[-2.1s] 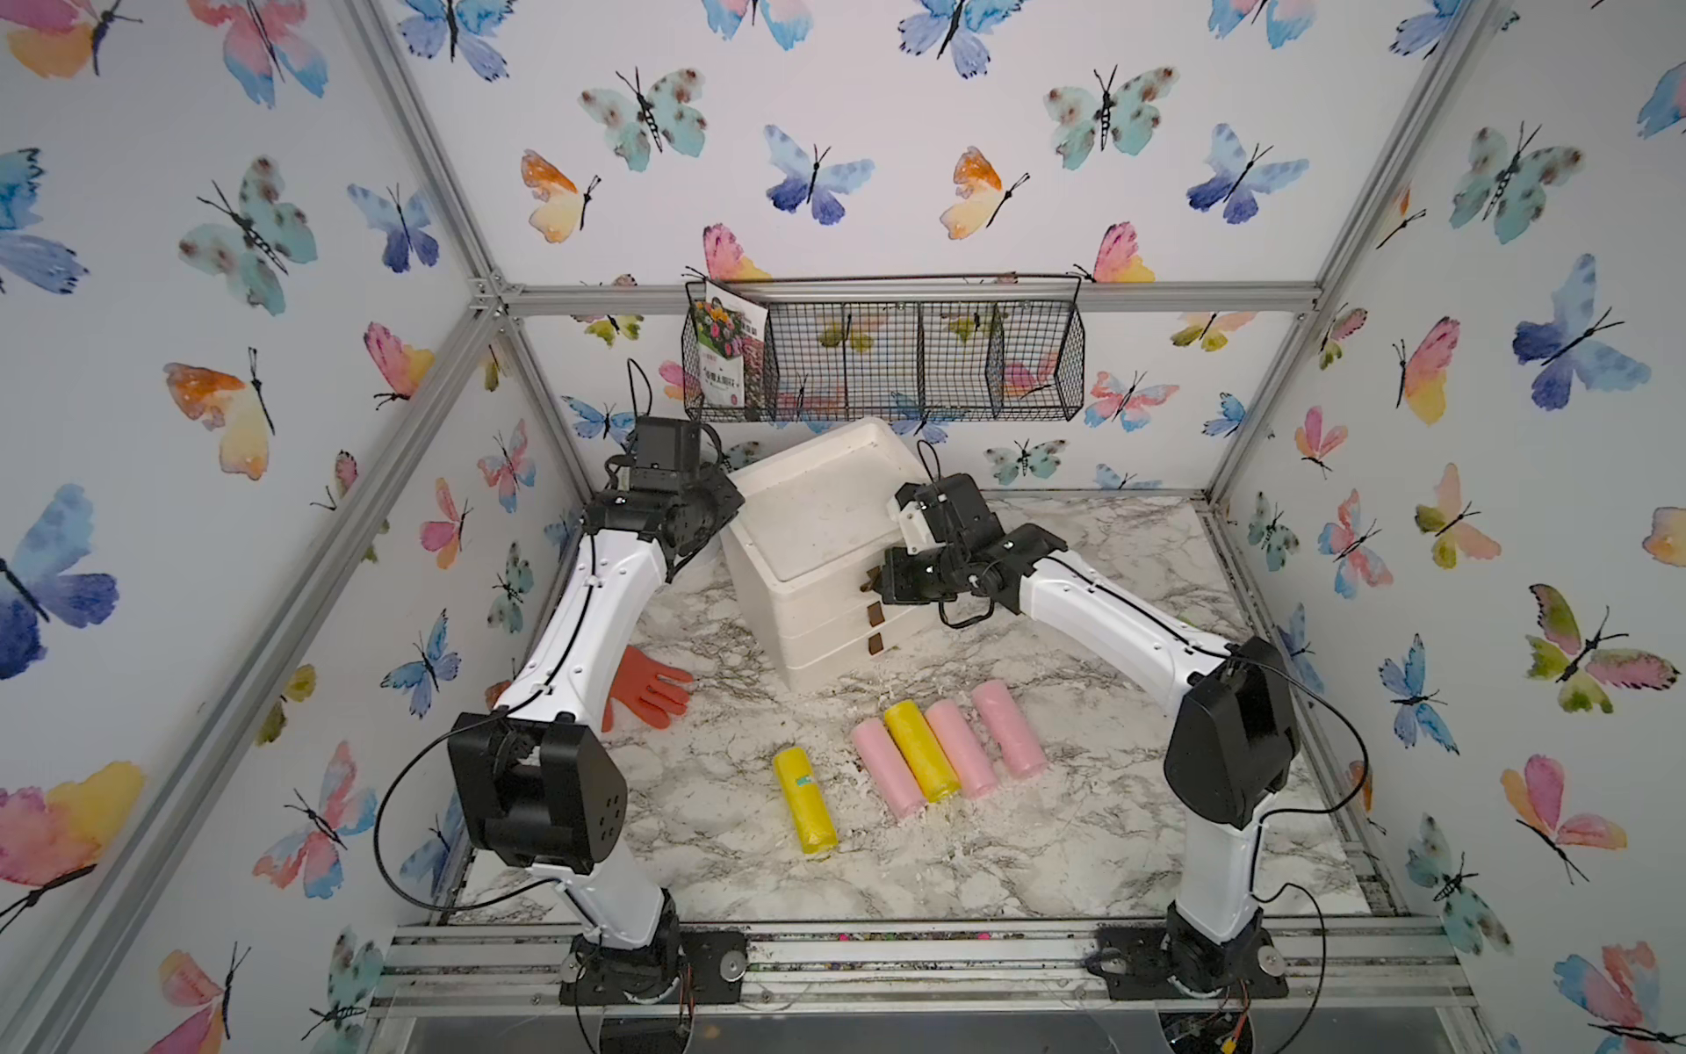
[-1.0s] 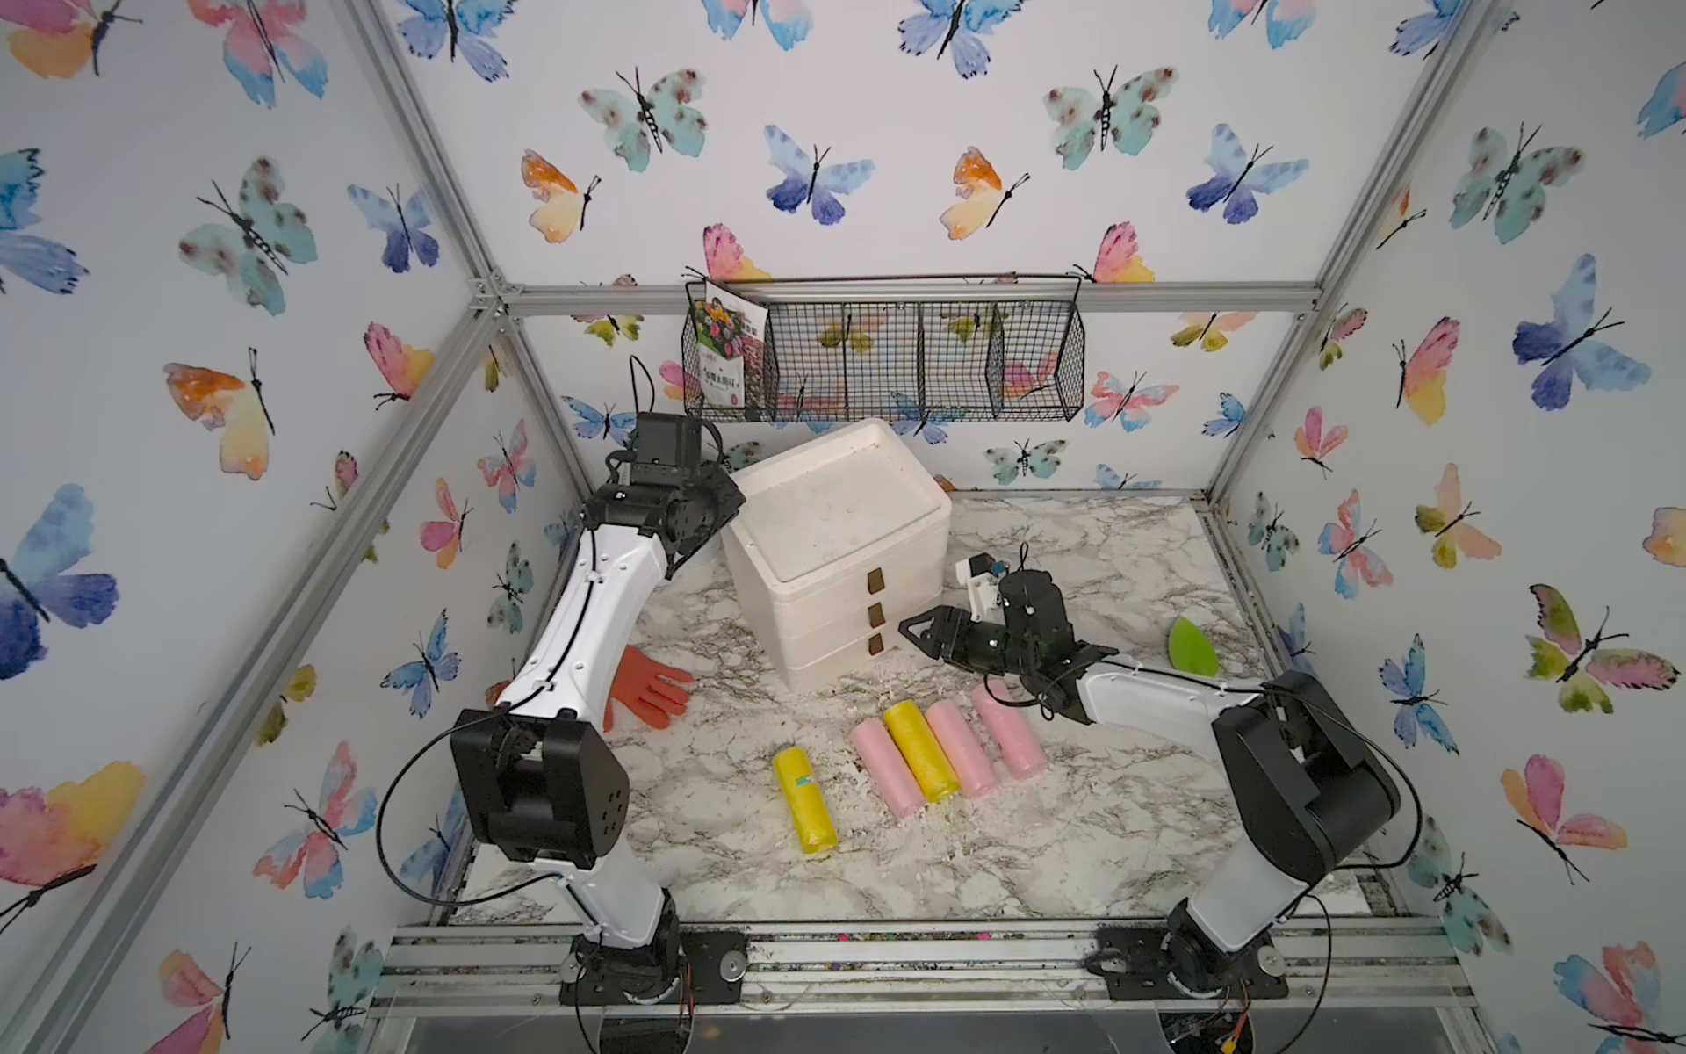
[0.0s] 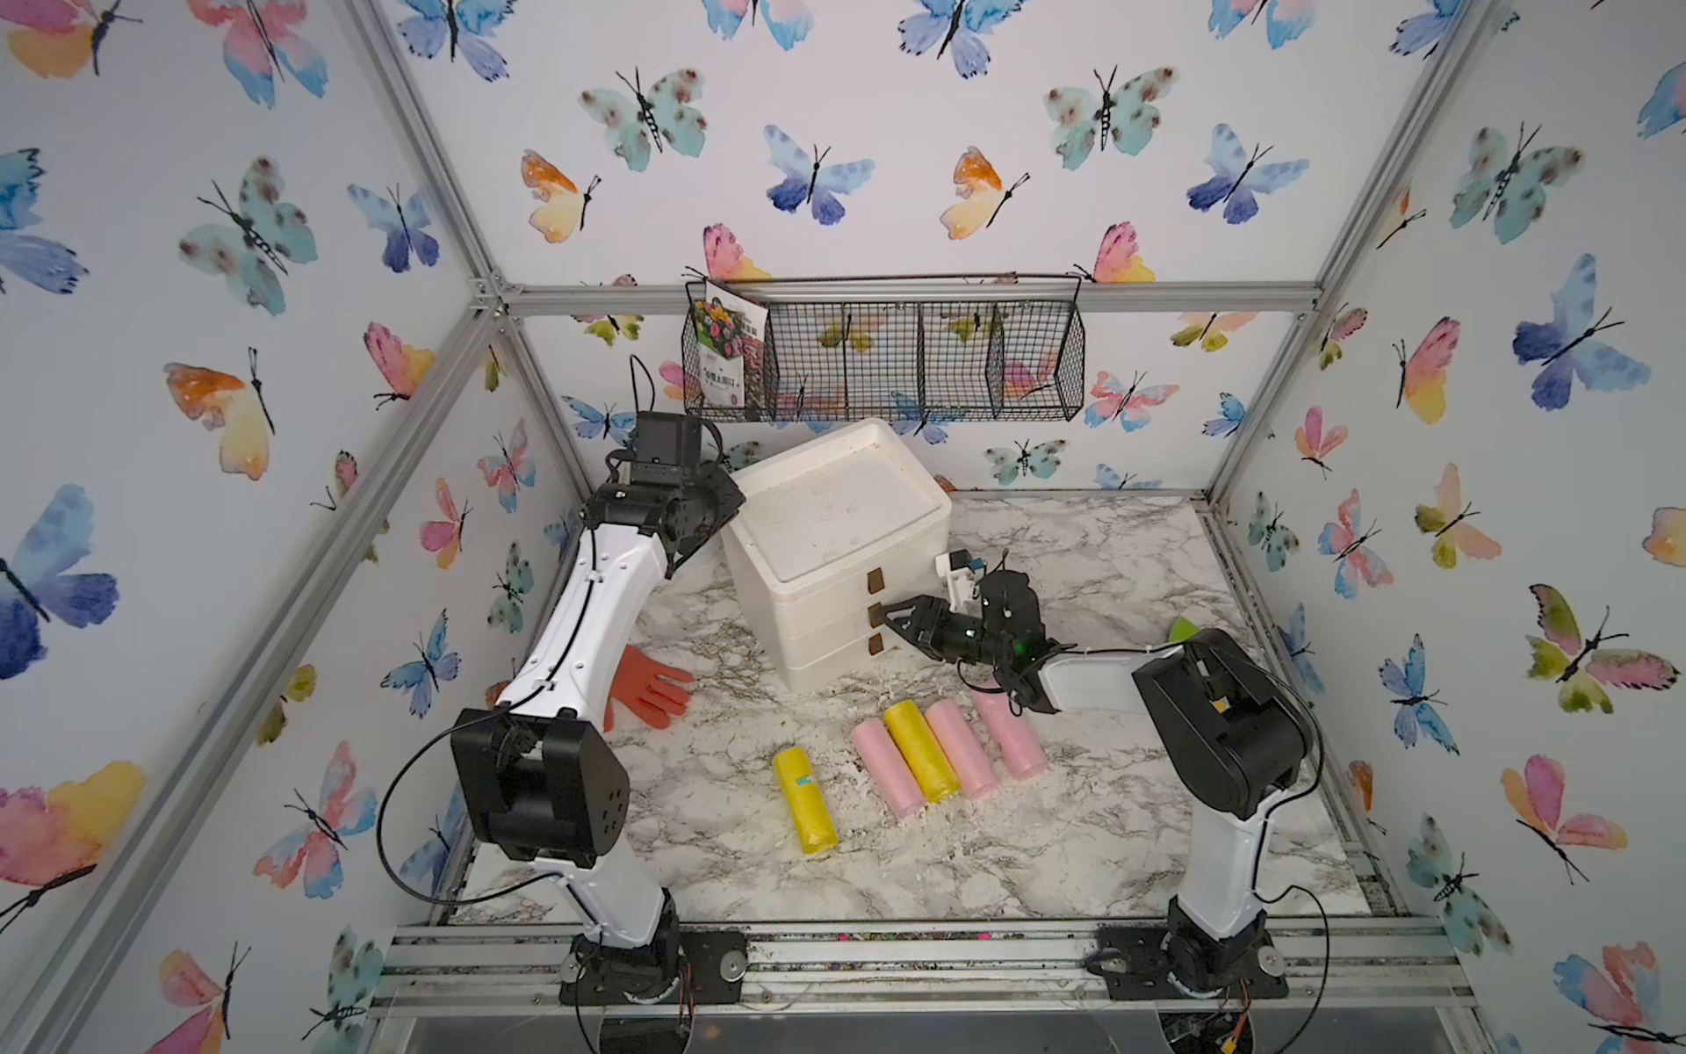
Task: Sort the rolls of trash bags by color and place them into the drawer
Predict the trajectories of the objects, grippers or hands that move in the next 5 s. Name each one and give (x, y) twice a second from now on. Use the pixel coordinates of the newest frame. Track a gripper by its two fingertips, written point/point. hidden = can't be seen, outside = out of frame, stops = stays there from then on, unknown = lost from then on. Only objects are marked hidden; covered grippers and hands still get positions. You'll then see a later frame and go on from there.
white middle drawer: (859, 603) (859, 603) (859, 603) (859, 603) (859, 603) (873, 621) (889, 639) stops
robot's right gripper: (879, 609)/(892, 618) (875, 607)/(884, 616) (877, 627)/(886, 638) (871, 615)/(879, 623) (875, 618)/(876, 618) (895, 641)/(895, 641) (921, 680)/(921, 681) (942, 695)/(966, 698) (983, 729)/(1029, 727) (993, 732)/(1041, 727) (1001, 723)/(1029, 720)

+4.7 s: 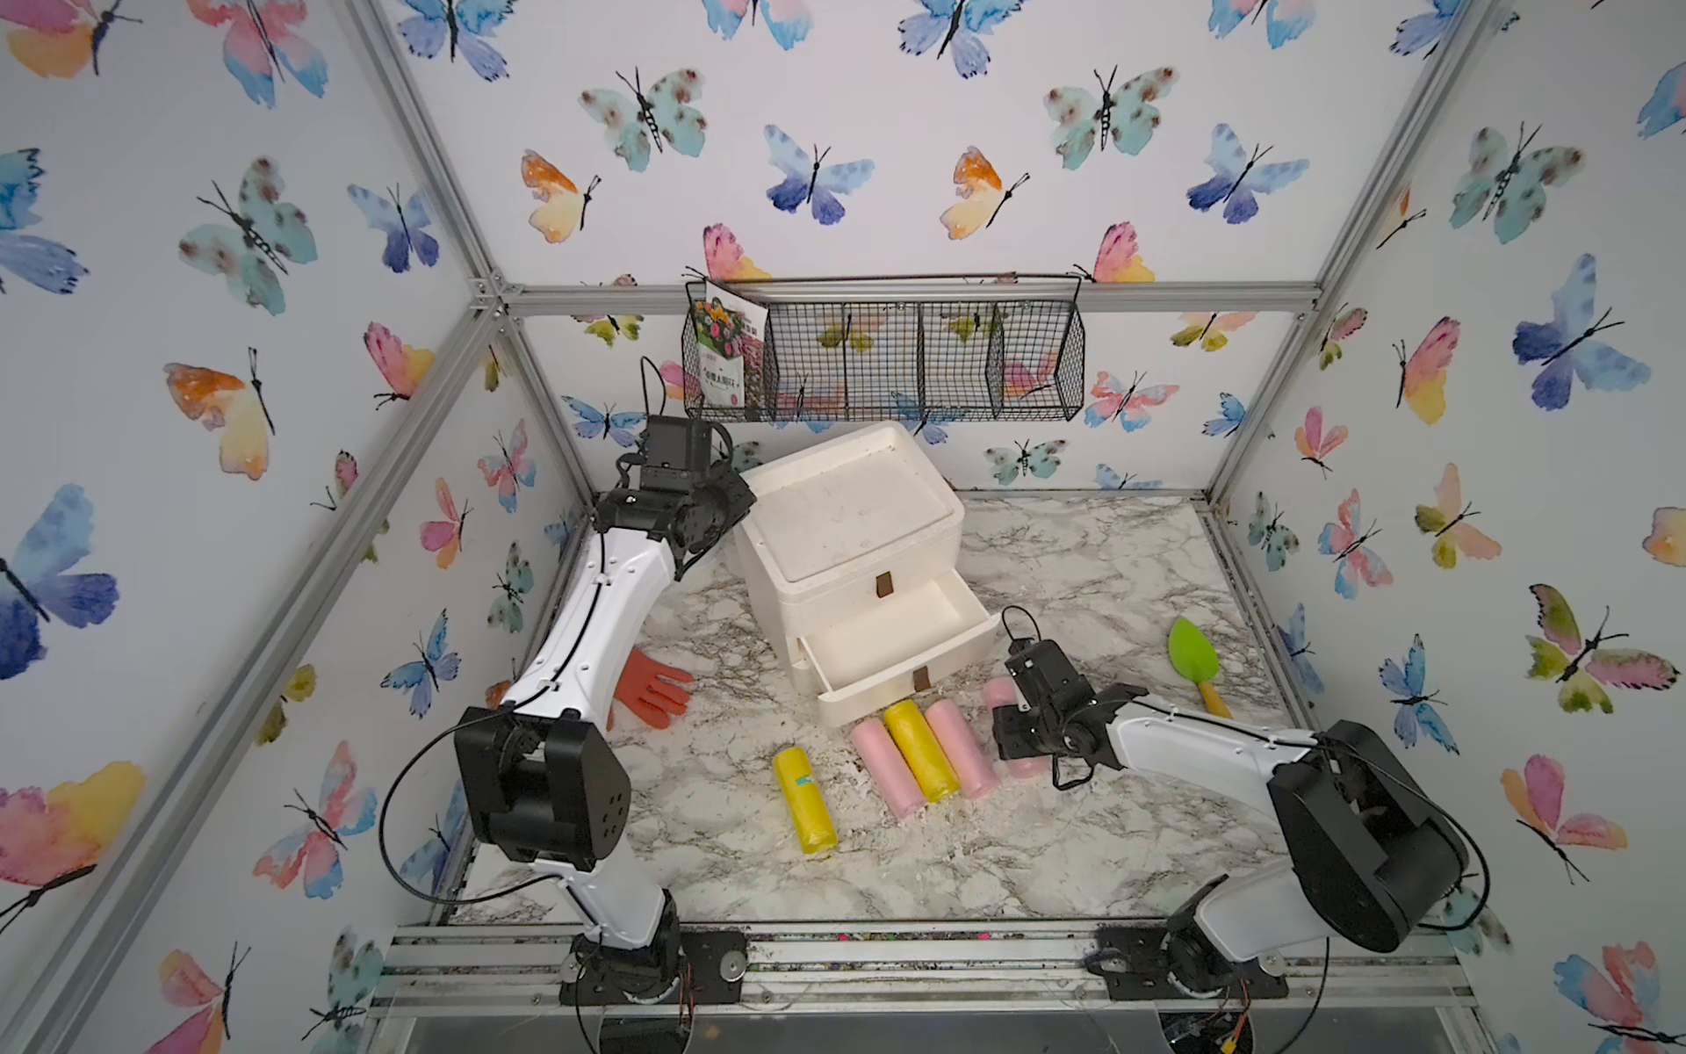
pink trash bag roll: (1014, 727) (1014, 716) (975, 653) (937, 636) (894, 628) (859, 622) stops
pink trash bag roll: (962, 746) (962, 746) (962, 746) (962, 746) (962, 746) (962, 746) (962, 746) (962, 746) (964, 746) (977, 740) (990, 700)
robot's right gripper: (996, 727)/(1032, 723) (1001, 719)/(1026, 717) (966, 656)/(981, 663) (934, 617)/(945, 635) (921, 592)/(935, 625) (930, 606)/(961, 626) (955, 724)/(999, 723) (950, 740)/(994, 734) (945, 745)/(987, 739) (966, 745)/(994, 742) (981, 698)/(1004, 702)

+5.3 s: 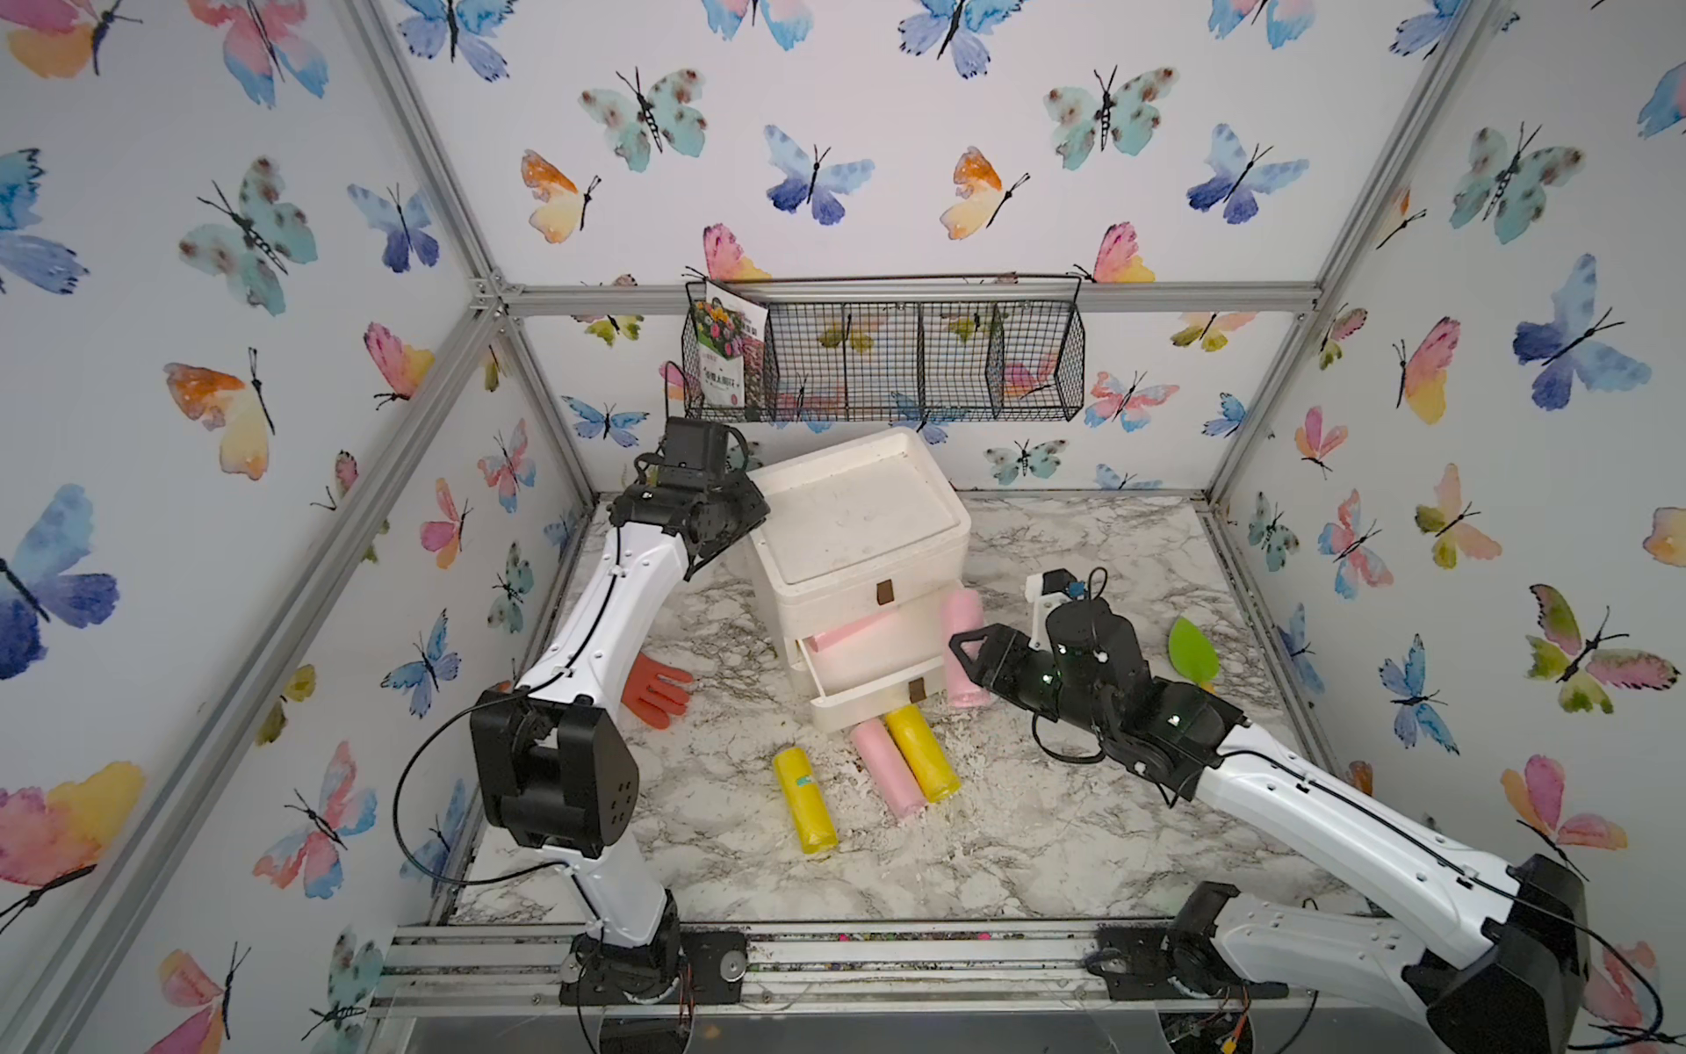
pink trash bag roll: (964, 648) (951, 635) (880, 638) stops
pink trash bag roll: (888, 764) (888, 764) (888, 764) (888, 764) (888, 764) (888, 764) (884, 764) (884, 766) (888, 770) (890, 712) (919, 642)
robot's right gripper: (956, 641)/(977, 653) (946, 618)/(958, 642) (924, 607)/(937, 642) (954, 667)/(986, 680) (938, 747)/(974, 743) (884, 789)/(921, 772) (871, 775)/(908, 755) (877, 781)/(905, 766) (888, 788)/(913, 775) (888, 764)/(911, 753) (929, 653)/(947, 667)

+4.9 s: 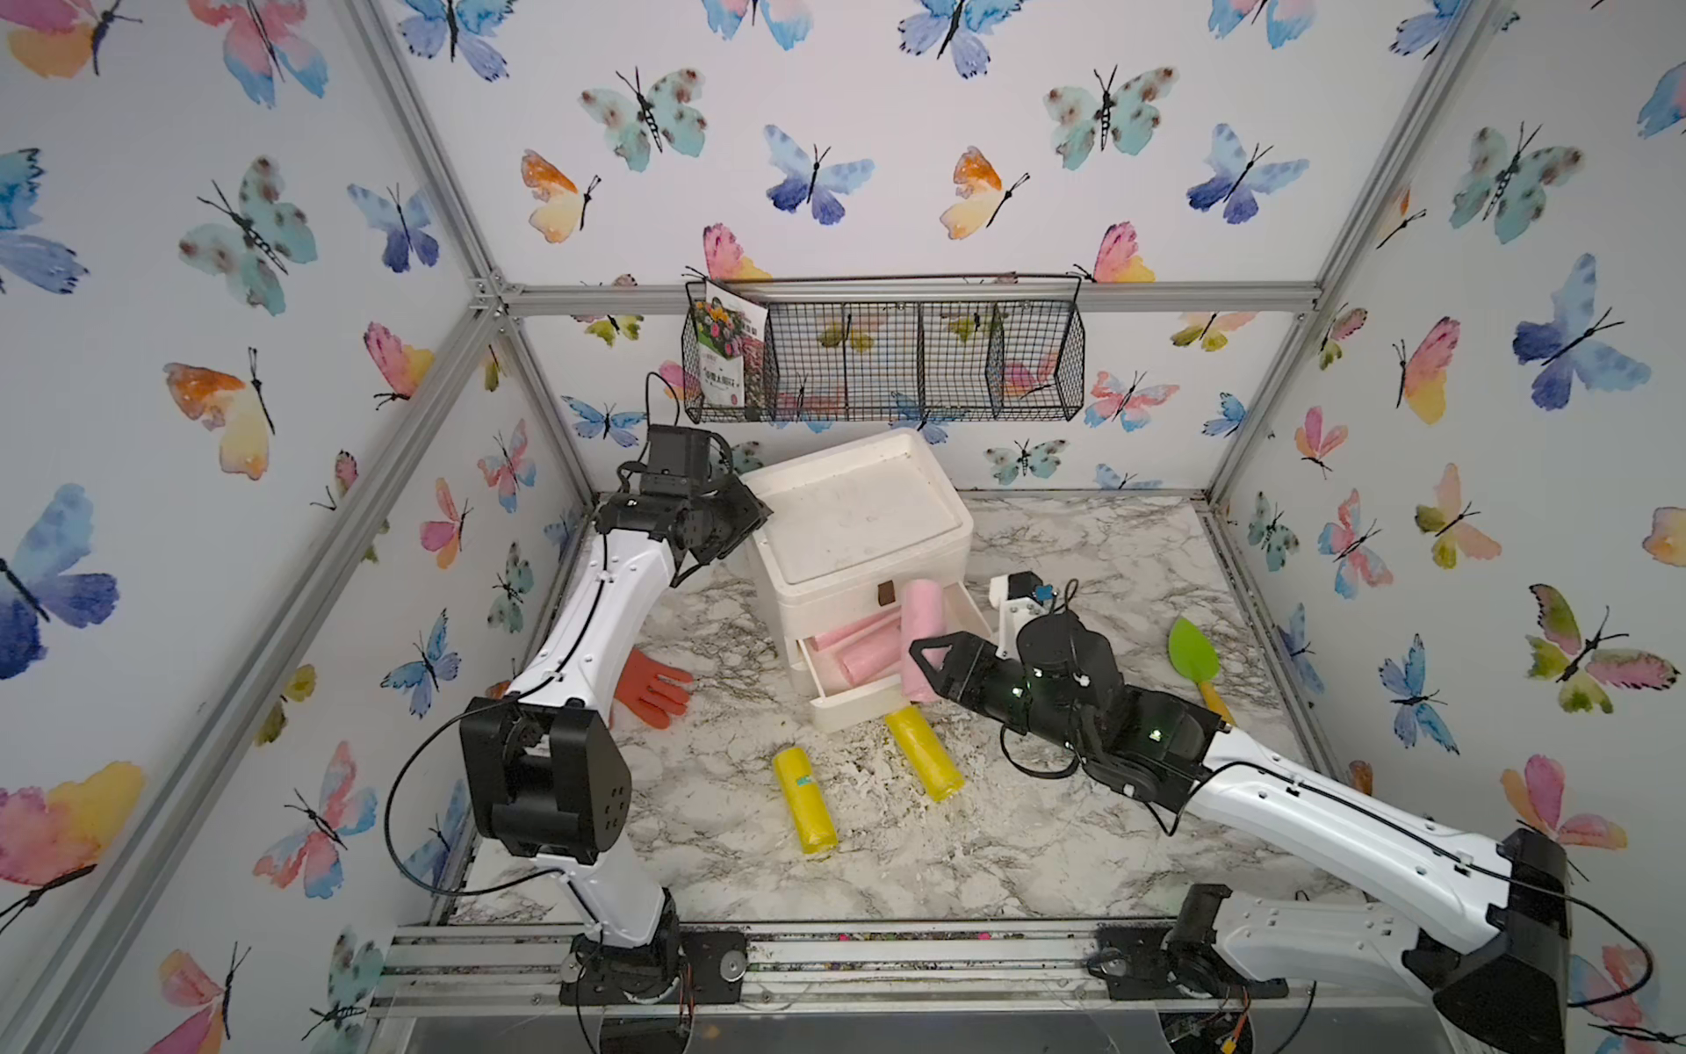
white middle drawer: (896, 653) (896, 653) (896, 653) (896, 653) (896, 653) (896, 653) (896, 653) (894, 652) (882, 640) (875, 627) (875, 626)
pink trash bag roll: (922, 640) (907, 649) (889, 655) (863, 656) (866, 668) (867, 669) (867, 669) (870, 665) (859, 648) (848, 632) hidden
robot's right gripper: (911, 652)/(932, 661) (916, 641)/(930, 661) (905, 627)/(921, 656) (865, 602)/(884, 624) (825, 626)/(846, 643) (867, 638)/(890, 653) (955, 705)/(955, 705) (938, 683)/(939, 683) (912, 666)/(913, 666) (894, 638)/(894, 638) (907, 617)/(911, 618)

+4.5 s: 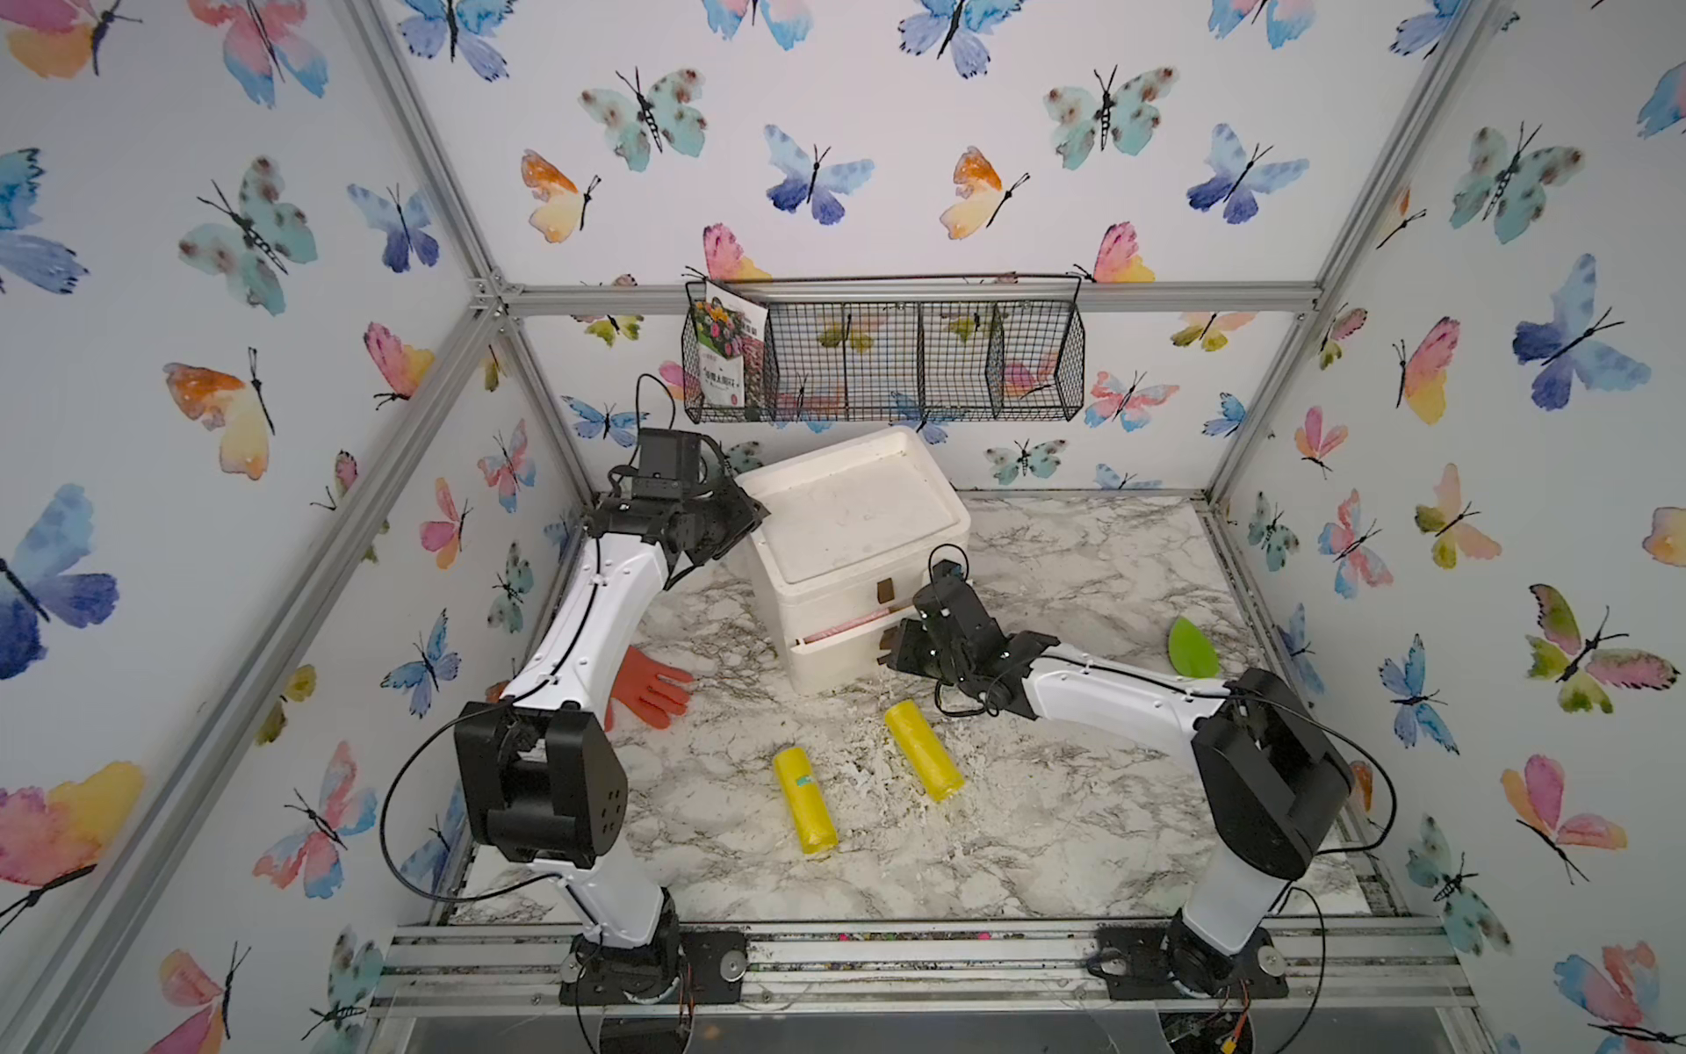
robot's left gripper: (745, 524)/(761, 510) (743, 525)/(759, 510) (738, 532)/(761, 510) (738, 489)/(738, 489) (758, 479)/(758, 479) (757, 485)/(757, 485) (766, 489)/(766, 489) stops
robot's right gripper: (894, 638)/(894, 638) (907, 617)/(911, 618) (918, 664)/(945, 673) (903, 671)/(930, 686) (889, 652)/(914, 667) (891, 656)/(916, 671) (892, 656)/(917, 672) (892, 654)/(918, 670) (890, 657)/(915, 670) (886, 656)/(909, 669) (880, 649)/(899, 662)

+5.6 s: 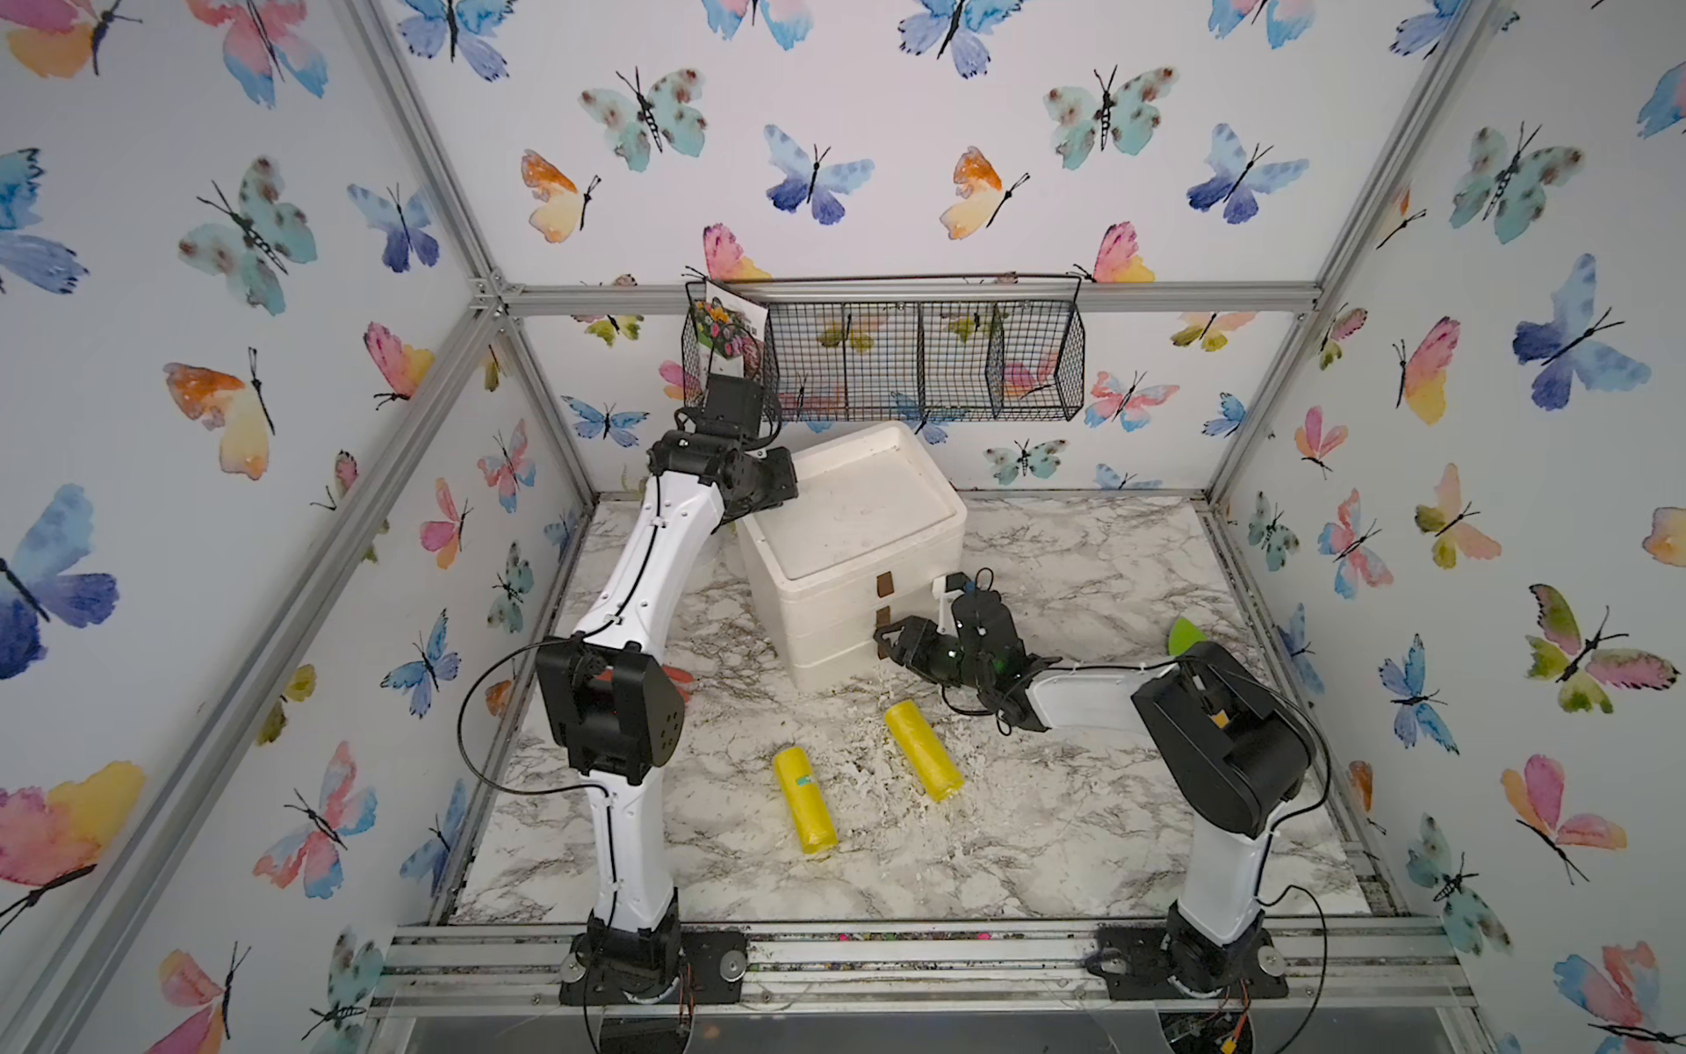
robot's right gripper: (877, 628)/(894, 638) (879, 643)/(898, 655) (882, 643)/(897, 656) (880, 641)/(891, 654) (880, 635)/(887, 645) (885, 635)/(885, 635) (897, 647)/(897, 647) (920, 671)/(920, 671) (930, 681)/(933, 685) (912, 689)/(938, 689) (916, 754)/(951, 743)

